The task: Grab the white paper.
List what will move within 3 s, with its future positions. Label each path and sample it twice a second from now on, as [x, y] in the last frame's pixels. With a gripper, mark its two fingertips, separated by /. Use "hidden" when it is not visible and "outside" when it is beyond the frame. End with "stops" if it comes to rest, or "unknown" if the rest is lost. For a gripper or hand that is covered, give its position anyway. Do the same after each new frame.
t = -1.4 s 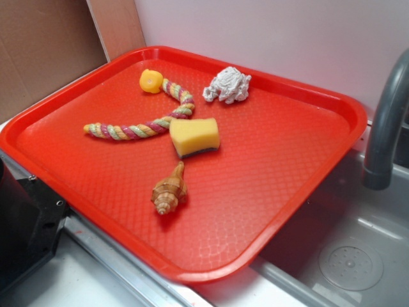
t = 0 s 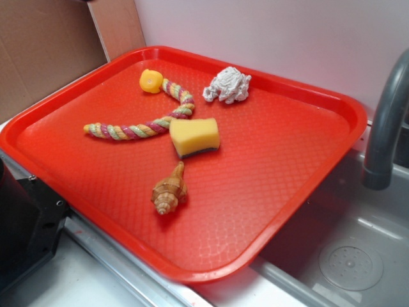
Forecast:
crumpled white paper: [228, 86] [228, 86] [228, 86] [229, 86] [194, 67] [149, 43] [123, 28]
robot's right gripper: outside/[88, 4] [140, 28]/[182, 34] [193, 62]/[229, 71] [240, 84]/[271, 95] [238, 99]/[253, 105] [199, 63]/[213, 68] [123, 27]/[137, 29]

